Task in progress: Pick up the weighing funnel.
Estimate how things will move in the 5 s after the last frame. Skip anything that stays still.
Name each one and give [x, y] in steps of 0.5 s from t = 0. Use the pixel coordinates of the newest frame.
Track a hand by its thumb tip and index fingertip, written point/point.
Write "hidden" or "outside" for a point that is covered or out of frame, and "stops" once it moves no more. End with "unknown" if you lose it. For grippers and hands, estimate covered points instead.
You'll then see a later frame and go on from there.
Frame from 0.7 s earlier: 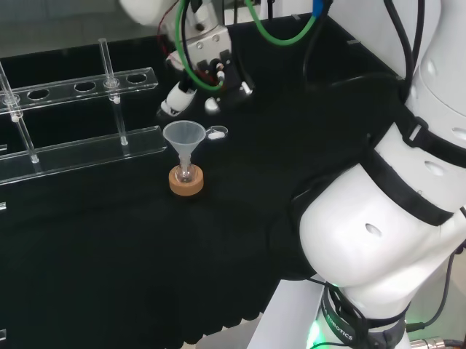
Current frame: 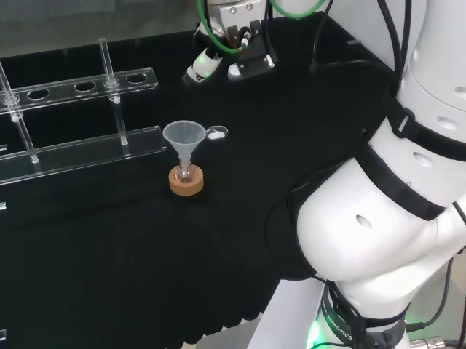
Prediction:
five-fingered robot hand: [186, 82]/[202, 62] [203, 75]/[216, 55] [208, 91]/[219, 70] [210, 112]/[218, 92] [212, 130]/[219, 110] [215, 139]/[220, 120] [216, 140]/[220, 121] [216, 141]/[221, 124] [215, 144]/[219, 126] stops

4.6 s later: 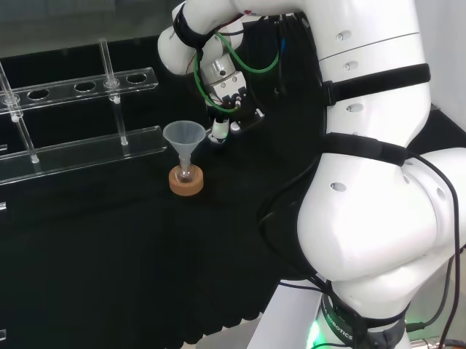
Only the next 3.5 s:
small glass weighing funnel with white powder: [212, 133] [212, 133] [212, 133] [212, 133] [216, 123] [221, 113] [225, 101] [228, 92]
five-fingered robot hand: [215, 145]/[218, 127] [216, 144]/[218, 128] [216, 144]/[218, 128] [217, 143]/[218, 129] [221, 133]/[223, 119] [224, 122]/[228, 108] [229, 111]/[233, 97] [233, 102]/[237, 88]

